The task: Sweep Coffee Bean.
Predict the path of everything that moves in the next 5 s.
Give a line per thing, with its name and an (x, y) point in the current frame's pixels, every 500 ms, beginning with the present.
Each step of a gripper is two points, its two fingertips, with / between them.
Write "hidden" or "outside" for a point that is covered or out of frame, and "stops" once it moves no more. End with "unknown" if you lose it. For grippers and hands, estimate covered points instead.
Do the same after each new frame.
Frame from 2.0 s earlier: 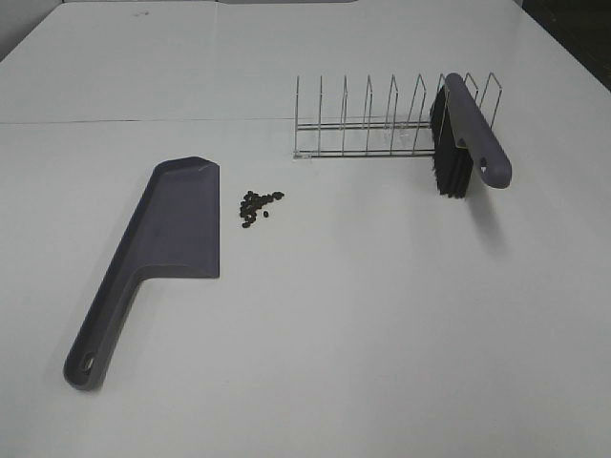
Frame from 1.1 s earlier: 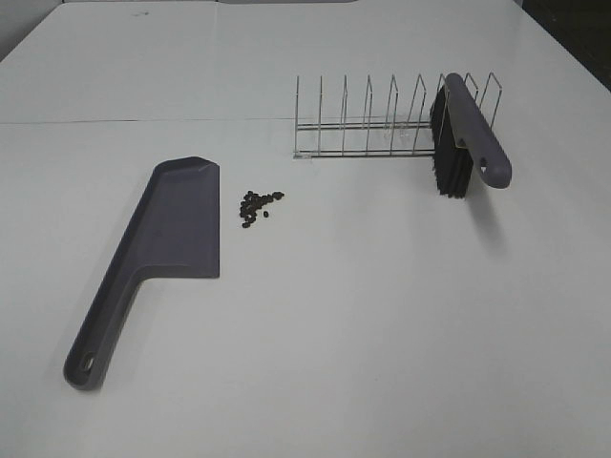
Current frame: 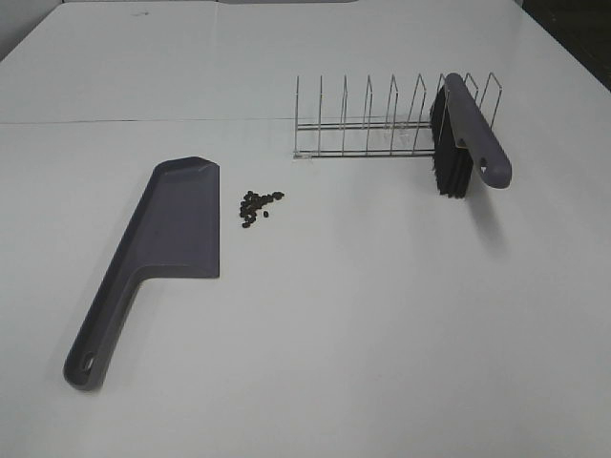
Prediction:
left gripper: outside outside outside outside outside outside outside outside outside (22, 243)/(75, 237) (56, 288)/(120, 285)

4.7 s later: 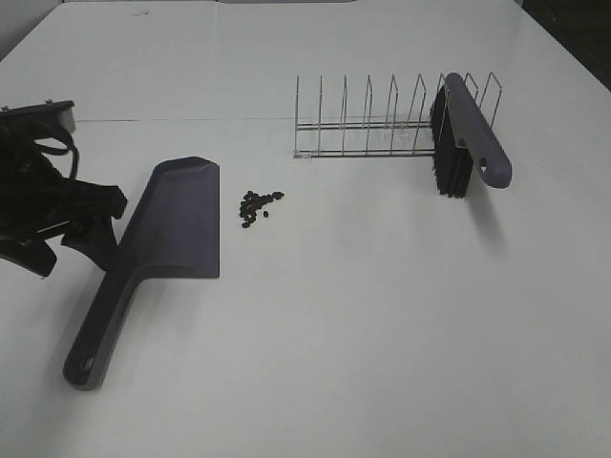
grey-purple dustpan: (155, 252) (155, 252) (157, 253) (159, 237) (151, 202) stops
left gripper: (45, 276)/(110, 270) (66, 298)/(129, 299) (85, 314)/(139, 319) (91, 296)/(126, 303) (80, 265)/(119, 271) stops
right gripper: outside outside outside outside outside outside outside outside (453, 90)/(490, 93) (449, 109)/(483, 112) (454, 115)/(484, 116)

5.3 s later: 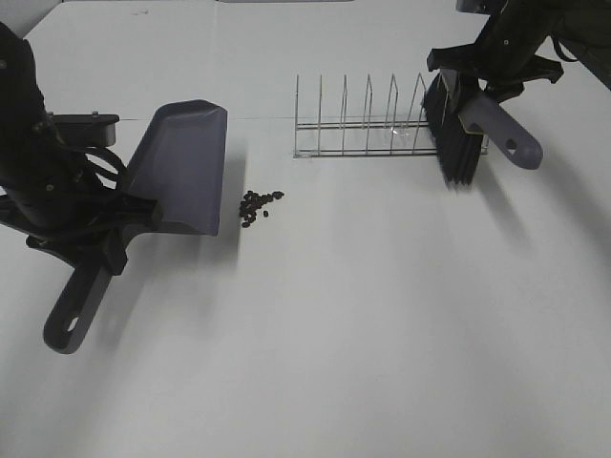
grey-purple dustpan: (151, 206) (143, 224) (135, 243) (130, 260) (151, 261) (157, 261) stops
grey-purple brush with black bristles: (474, 126) (460, 138) (447, 149) (432, 164) (376, 214) (290, 233) (242, 197) (294, 111) (420, 78) (495, 112) (512, 164)
pile of dark coffee beans: (257, 206) (257, 206) (257, 206) (257, 206) (257, 206) (226, 213) (179, 229) (170, 238) stops
left gripper: (78, 269)/(118, 275) (70, 284)/(109, 291) (62, 300)/(100, 307) (57, 314)/(94, 322) (81, 319)/(118, 326) (87, 319)/(123, 326) stops
right gripper: (455, 109)/(487, 106) (436, 123)/(469, 117) (417, 137)/(452, 127) (396, 154)/(432, 142) (339, 206)/(370, 191) (254, 224)/(284, 205) (204, 187)/(237, 168) (255, 100)/(290, 79) (382, 67)/(419, 48) (461, 104)/(498, 87) (483, 155)/(518, 140)

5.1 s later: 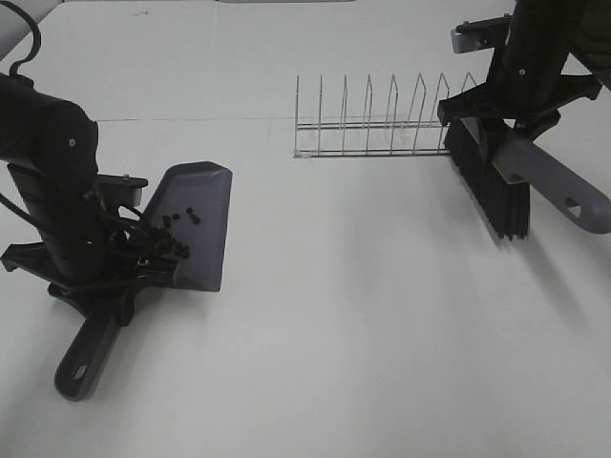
grey-purple dustpan: (157, 261) (157, 261) (157, 261) (170, 246) (184, 230) (193, 227) (200, 232) (205, 237) stops
grey-purple brush with black bristles: (515, 171) (501, 159) (486, 136) (480, 137) (473, 137) stops
pile of dark coffee beans: (170, 238) (170, 238) (170, 238) (180, 223) (190, 208) (197, 206) (203, 212) (208, 218) stops
left gripper: (88, 319)/(125, 325) (88, 319)/(125, 325) (88, 319)/(125, 325) (105, 303)/(141, 308) (121, 287)/(158, 291) (128, 275)/(172, 277) (129, 267)/(185, 265) (112, 245)/(181, 243) (35, 200)/(80, 206) (0, 198)/(2, 204) outside
right gripper: (486, 161)/(520, 147) (474, 150)/(508, 137) (463, 125)/(495, 114) (456, 119)/(498, 112) (449, 113)/(501, 109) (447, 114)/(504, 111) (450, 120)/(508, 116) (453, 121)/(513, 115) (461, 103)/(526, 96) (500, 119)/(569, 113) (541, 150)/(609, 145)

